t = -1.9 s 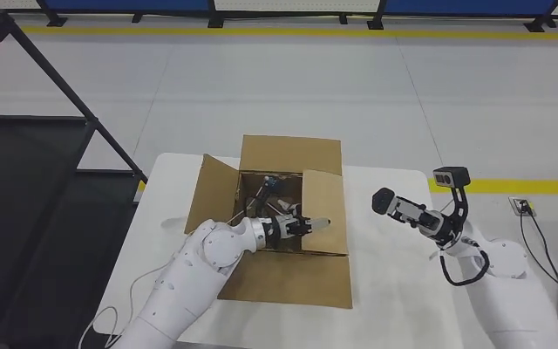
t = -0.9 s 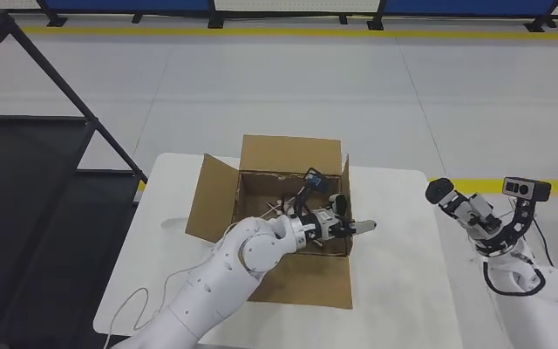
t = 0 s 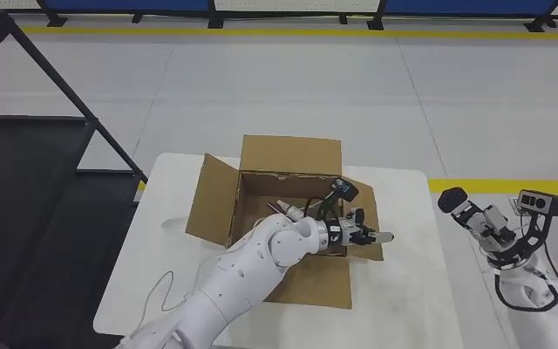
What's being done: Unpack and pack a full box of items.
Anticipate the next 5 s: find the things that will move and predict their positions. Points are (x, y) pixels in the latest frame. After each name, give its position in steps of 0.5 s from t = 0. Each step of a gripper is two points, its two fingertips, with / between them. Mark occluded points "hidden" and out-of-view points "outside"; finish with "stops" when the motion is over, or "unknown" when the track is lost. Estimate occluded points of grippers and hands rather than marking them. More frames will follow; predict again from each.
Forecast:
robot's left gripper: (359, 215)/(394, 239) (364, 213)/(399, 236) (346, 190)/(377, 214) (314, 185)/(343, 210) (299, 175)/(327, 197) (236, 176)/(262, 195) (192, 197)/(216, 214) (191, 197)/(215, 213) (166, 201)/(182, 209) stops
robot's right gripper: (493, 209)/(443, 191) (505, 206)/(452, 188) (499, 191)/(456, 173) (495, 190)/(453, 173) (444, 213)/(424, 177) (332, 244)/(348, 192) (287, 232)/(311, 188) (281, 245)/(303, 196) (263, 241)/(289, 199) (256, 240)/(282, 202) (259, 240)/(282, 208)

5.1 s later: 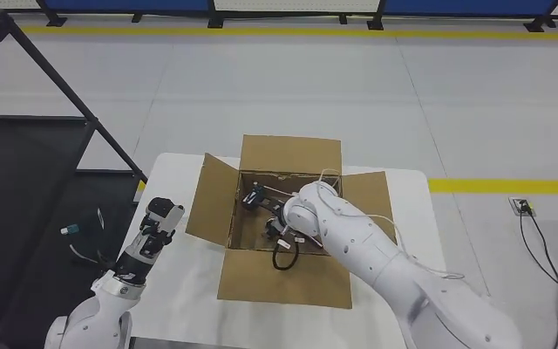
small spray can: (272, 229) (270, 222) (272, 208) (318, 194) (369, 199) (398, 208) (416, 216) (412, 228) (412, 229) (412, 229) hidden
robot's right gripper: (260, 238)/(280, 211) (262, 224)/(270, 213) (260, 211)/(269, 199) (303, 196)/(316, 186) (362, 198)/(379, 193) (393, 203)/(411, 203) (408, 211)/(425, 213) (408, 221)/(423, 223) (399, 220)/(429, 226) (393, 189)/(452, 194) (310, 196)/(358, 165)

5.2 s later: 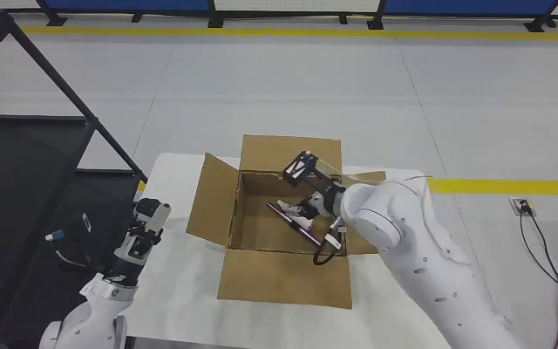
white plastic bottle: (296, 216) (296, 216) (296, 216) (297, 215) (299, 214) (295, 210) (281, 201) (291, 196) (336, 203) (398, 235) (405, 252)
shiny metal tube: (295, 225) (295, 225) (295, 225) (295, 225) (293, 227) (288, 231) (284, 234) stops
robot's right gripper: (285, 213)/(322, 174) (275, 227)/(306, 196) (289, 222)/(310, 206) (293, 222)/(311, 210) (294, 225)/(311, 215) (294, 219)/(302, 213) (279, 212)/(287, 204) (277, 208)/(284, 199) (341, 214)/(353, 205) (397, 246)/(410, 243) (399, 270)/(411, 268)

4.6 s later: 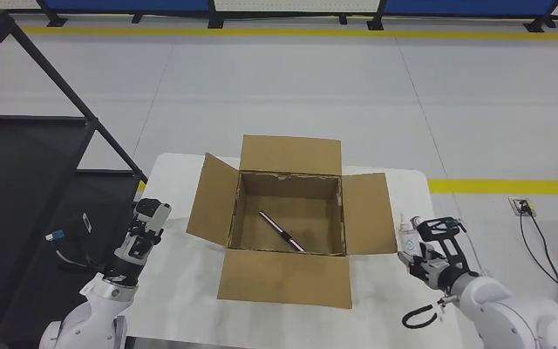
white plastic bottle: (410, 241) (404, 255) (401, 261) (398, 263) (398, 264) hidden hidden hidden hidden (398, 264) (398, 264)
robot's left gripper: (154, 201)/(167, 208) (154, 201)/(167, 208) (154, 201)/(167, 208) (154, 201)/(167, 208) (154, 201)/(167, 208) (154, 201)/(167, 208) (143, 202)/(154, 206) (137, 201)/(146, 205) (137, 201)/(146, 205) (148, 202)/(155, 207) (149, 198)/(154, 203)
robot's right gripper: (401, 252)/(414, 250) (397, 272)/(409, 270) (397, 268)/(409, 267) (392, 267)/(415, 265) (391, 232)/(426, 228) (334, 193)/(391, 166) (273, 216)/(309, 175) (256, 239)/(289, 206) (256, 241)/(288, 210) (257, 241)/(291, 211) (265, 246)/(297, 222)

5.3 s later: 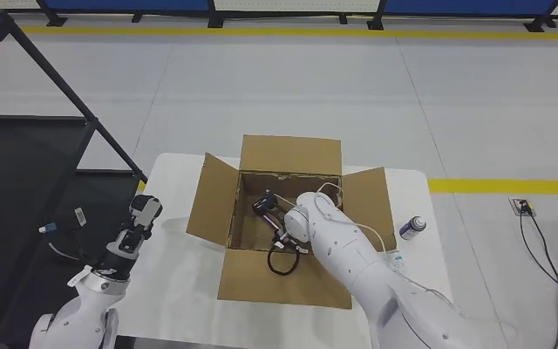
shiny metal tube: (283, 234) (283, 234) (279, 229) (275, 222) (273, 209) (275, 203) (299, 202) (307, 204) (359, 191) (428, 207) (435, 229)
robot's left gripper: (150, 198)/(156, 202) (148, 198)/(153, 202) (145, 198)/(150, 203) (149, 198)/(155, 203) (158, 197)/(166, 203) (158, 198)/(167, 206) (163, 199)/(173, 207) (167, 200)/(178, 208) (171, 201)/(183, 210) (184, 200)/(198, 210) (188, 201)/(204, 212)
robot's right gripper: (271, 243)/(288, 229) (275, 244)/(288, 233) (280, 235)/(281, 235) (274, 224)/(274, 224) (272, 210)/(273, 209) (269, 200)/(269, 200) (295, 204)/(296, 203) (306, 206)/(307, 205) (345, 190)/(346, 190) (429, 208)/(430, 207) (436, 234)/(436, 234)

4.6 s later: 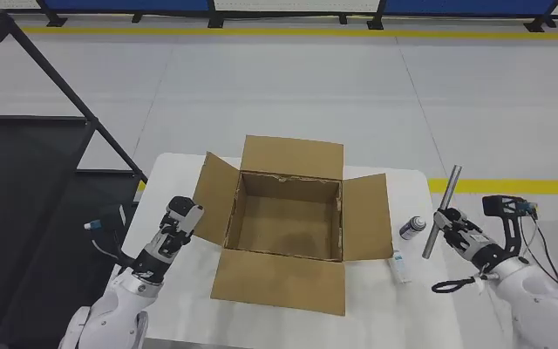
cardboard box: (285, 221) (285, 221) (285, 221) (285, 221) (285, 221) (285, 221) (285, 221) (285, 221) (281, 222) (275, 226) (270, 226)
shiny metal tube: (442, 212) (433, 233) (425, 255) (417, 263) (411, 263) stops
robot's left gripper: (186, 200)/(200, 210) (188, 201)/(204, 212) (192, 203)/(209, 214) (190, 204)/(207, 216) (187, 205)/(204, 217) (180, 203)/(196, 215) (171, 205)/(186, 216) (170, 206)/(184, 217) (166, 208)/(179, 220) (162, 210)/(174, 222) (164, 212)/(175, 225)
robot's right gripper: (437, 213)/(438, 213) (435, 238)/(435, 238) (423, 257)/(423, 257) (415, 257)/(416, 258) (411, 251)/(425, 255) (420, 213)/(431, 216) (383, 213)/(390, 212) (374, 211)/(378, 211) (367, 210)/(368, 210) (355, 209)/(364, 210) (343, 225)/(367, 224)

